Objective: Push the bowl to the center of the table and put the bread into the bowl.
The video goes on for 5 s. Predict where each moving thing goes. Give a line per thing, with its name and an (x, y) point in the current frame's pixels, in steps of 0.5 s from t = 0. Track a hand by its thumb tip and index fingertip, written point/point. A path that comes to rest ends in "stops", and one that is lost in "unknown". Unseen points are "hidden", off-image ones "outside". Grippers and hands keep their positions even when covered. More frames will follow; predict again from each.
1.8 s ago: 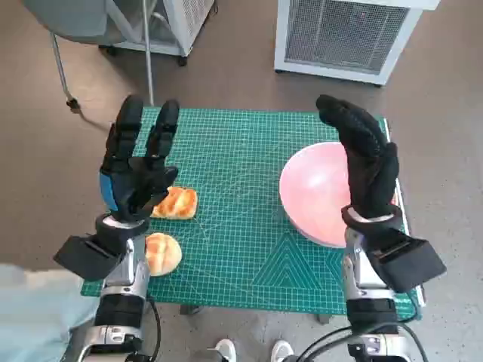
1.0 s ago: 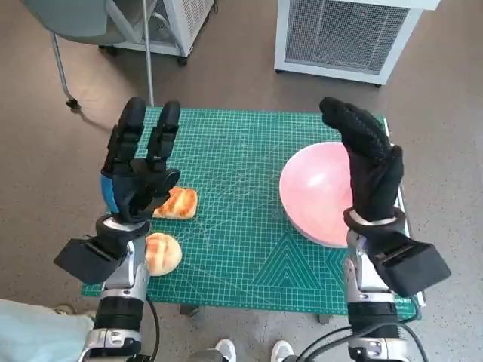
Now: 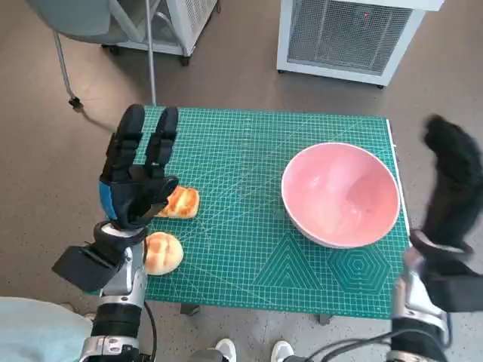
pink bowl: (338, 195) (338, 195) (338, 195) (297, 197) (281, 192) (275, 190) stops
left robot hand: (176, 180)/(171, 109) (174, 180)/(170, 112) (172, 179)/(168, 112) (166, 178)/(161, 108) (157, 181)/(150, 110) (144, 181)/(135, 110) (138, 182)/(126, 114) (151, 193)/(158, 127) (165, 205)/(192, 141) (163, 209)/(192, 147) (160, 210)/(187, 149)
right robot hand: (480, 167)/(434, 118) (481, 189)/(456, 152) (453, 180)/(411, 160) (396, 152)/(365, 141) (377, 142)/(346, 133) (378, 128)/(347, 118) (410, 124)/(359, 90) (420, 140)/(355, 90) (422, 157)/(350, 96) (424, 160)/(351, 99) (424, 160)/(351, 100)

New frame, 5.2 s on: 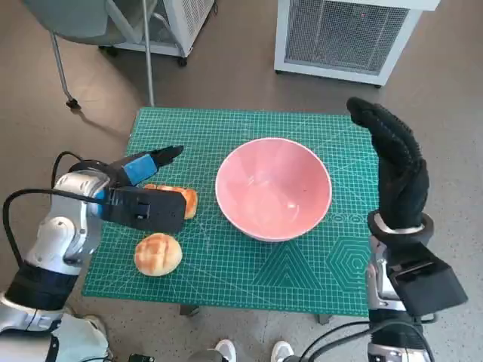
oblong bread loaf: (168, 201) (168, 201) (168, 201) (171, 192) (179, 191) (184, 167) (202, 125) (248, 156) (273, 178) (273, 183) (275, 190)
left robot hand: (158, 210)/(183, 149) (155, 213)/(176, 160) (157, 218)/(179, 173) (165, 212)/(180, 164) (173, 208)/(199, 177) (172, 184)/(204, 152) (188, 145)/(229, 108) (230, 167)/(274, 142) (256, 186)/(297, 166) (251, 203)/(289, 173) (232, 217)/(278, 168)
right robot hand: (423, 160)/(351, 100) (423, 160)/(349, 100) (423, 160)/(349, 100) (423, 161)/(349, 102) (423, 163)/(348, 102) (425, 163)/(350, 102) (423, 164)/(348, 104) (424, 166)/(349, 105) (424, 168)/(349, 107) stops

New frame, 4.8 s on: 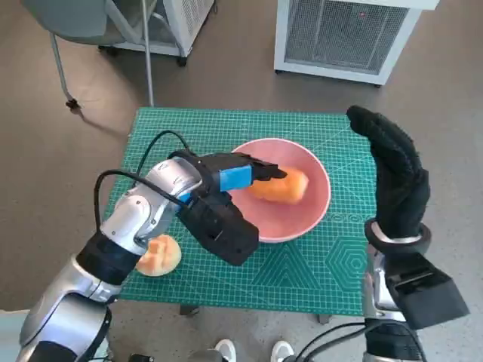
oblong bread loaf: (278, 184) (271, 199) (275, 198) (278, 197) (277, 195) stops
round bread bun: (158, 254) (158, 254) (158, 254) (158, 254) (158, 254) (158, 254) (158, 250) (158, 243) (163, 210) (201, 170) (258, 165)
left robot hand: (241, 213)/(286, 175) (219, 223)/(266, 157) (158, 259)/(211, 184) (113, 289)/(169, 207) (129, 291)/(178, 218) (144, 294)/(186, 228) (153, 285)/(189, 233) (159, 269)/(188, 233) (167, 233)/(195, 203) (205, 195)/(239, 164) (258, 189)/(298, 163)
right robot hand: (426, 170)/(350, 109) (424, 171)/(348, 109) (420, 168)/(343, 108) (417, 165)/(339, 107) (418, 163)/(339, 106) (419, 161)/(338, 105) (420, 161)/(339, 105) (421, 162)/(341, 105) (421, 159)/(341, 103) (420, 159)/(341, 104) (424, 160)/(344, 106)

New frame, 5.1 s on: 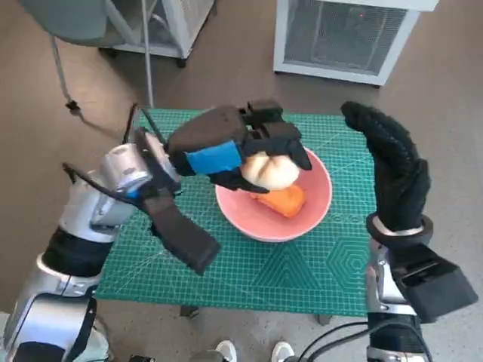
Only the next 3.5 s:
round bread bun: (269, 167) (272, 185) (260, 192) (253, 205) (250, 210) stops
left robot hand: (267, 191)/(309, 167) (266, 207)/(306, 184) (251, 214)/(300, 175) (252, 219)/(301, 172) (253, 219)/(299, 160) (253, 190)/(280, 95) (237, 171)/(232, 67) (221, 175)/(207, 76)
right robot hand: (425, 161)/(345, 106) (429, 164)/(350, 106) (432, 164)/(352, 106) (430, 161)/(350, 104) (427, 157)/(347, 100) (427, 145)/(343, 91) (429, 130)/(338, 74) (425, 124)/(336, 68)

